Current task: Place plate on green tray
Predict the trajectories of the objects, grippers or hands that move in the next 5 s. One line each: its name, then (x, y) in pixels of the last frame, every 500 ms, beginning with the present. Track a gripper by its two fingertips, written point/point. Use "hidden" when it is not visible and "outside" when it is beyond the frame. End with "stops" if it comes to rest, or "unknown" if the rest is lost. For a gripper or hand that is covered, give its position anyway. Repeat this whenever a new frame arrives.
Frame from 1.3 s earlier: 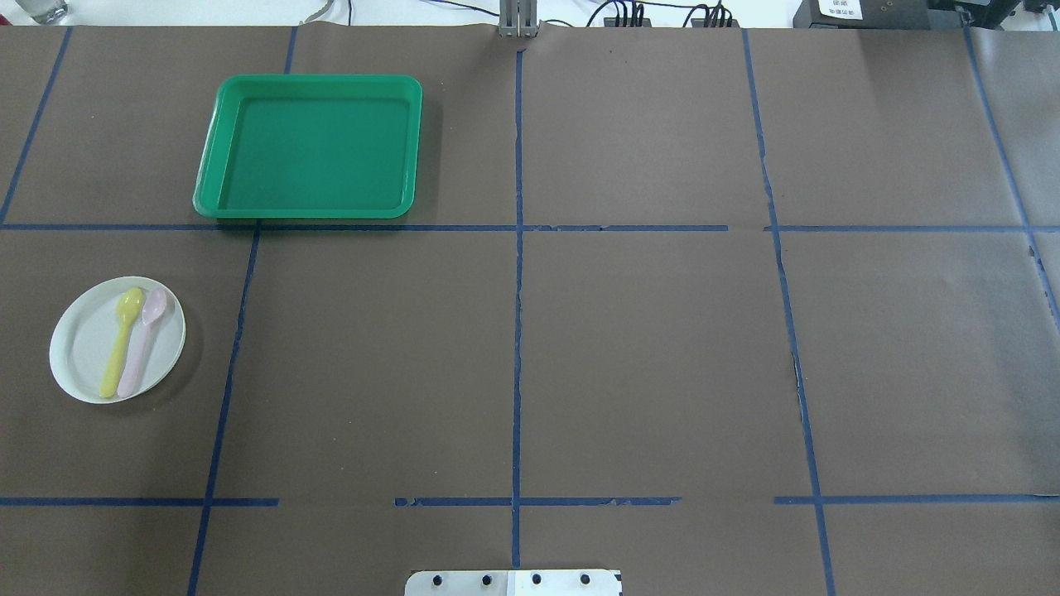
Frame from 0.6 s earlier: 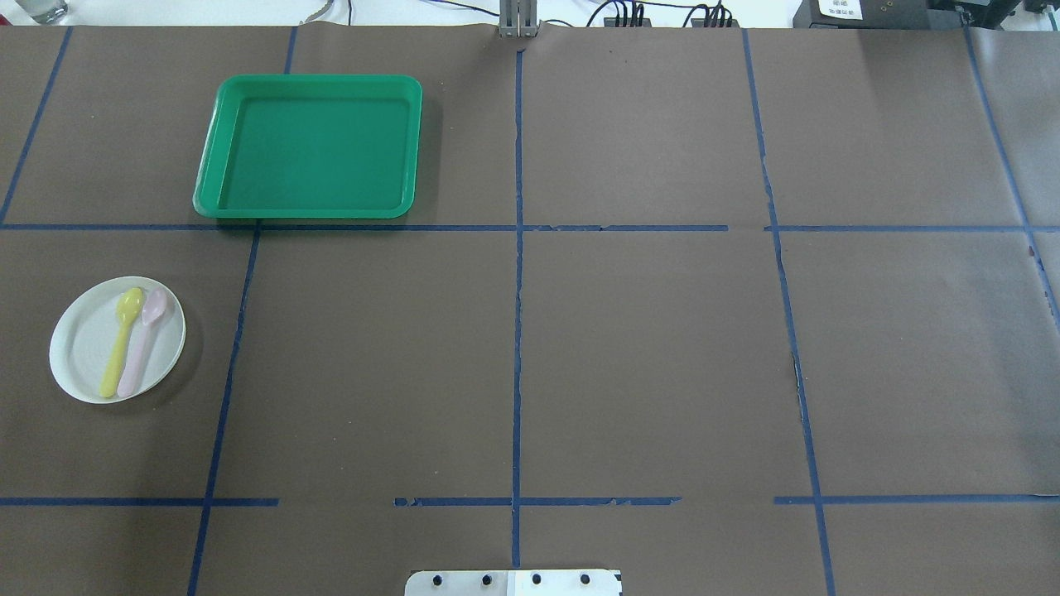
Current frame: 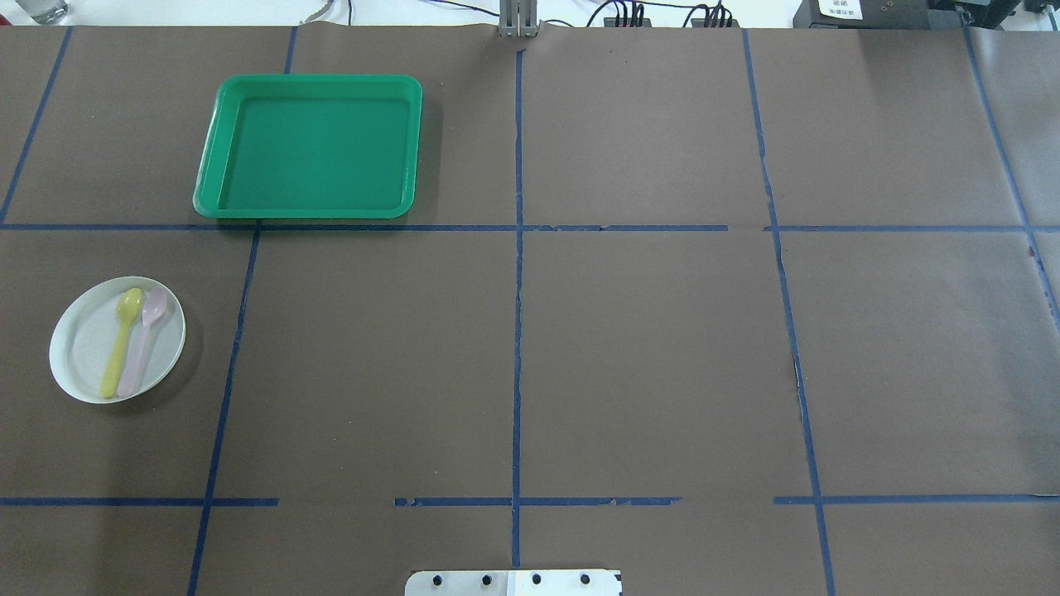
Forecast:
white plate: (118, 339) (118, 339) (118, 339) (118, 339) (118, 339) (121, 336) (148, 293) (198, 217) (250, 190) (302, 163) (331, 147)
yellow spoon: (121, 339) (121, 339) (121, 339) (121, 339) (121, 339) (124, 336) (150, 294) (200, 222) (250, 195) (300, 169) (328, 154)
pink spoon: (142, 341) (142, 341) (142, 341) (142, 341) (142, 341) (145, 337) (173, 289) (225, 210) (273, 183) (320, 156) (346, 141)
robot's left gripper: outside outside outside/(15, 290) (12, 310)/(69, 303) (29, 327)/(78, 324) (56, 332)/(67, 331) (86, 316)/(88, 316) (150, 206)/(151, 206) (222, 130)/(224, 129) (268, 159)/(270, 157) (228, 170)/(252, 156)

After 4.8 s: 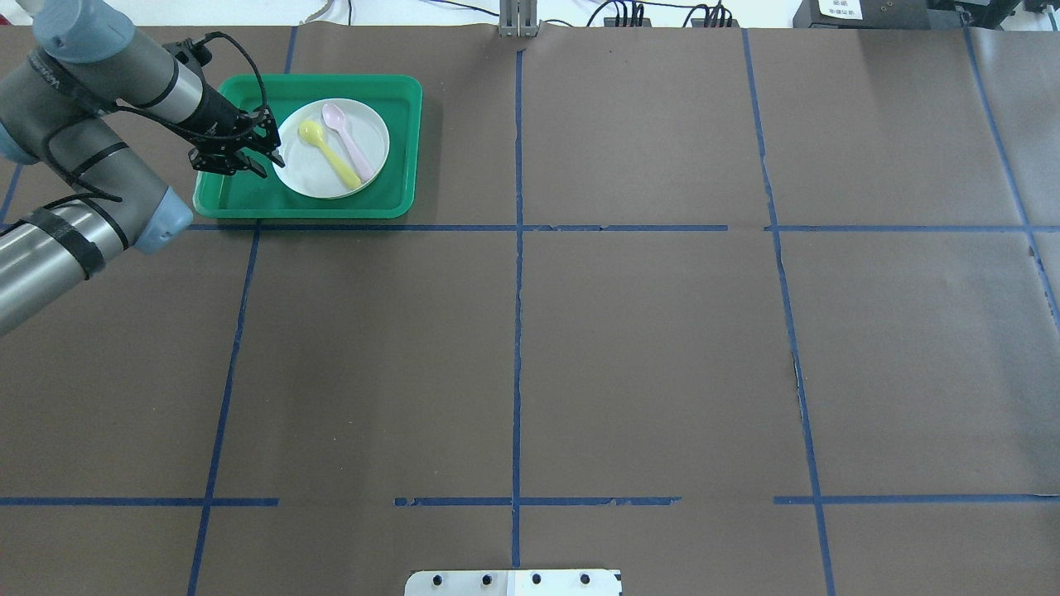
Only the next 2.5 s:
robot's left gripper: (261, 171)/(274, 163) (129, 156)/(176, 138) outside outside outside outside

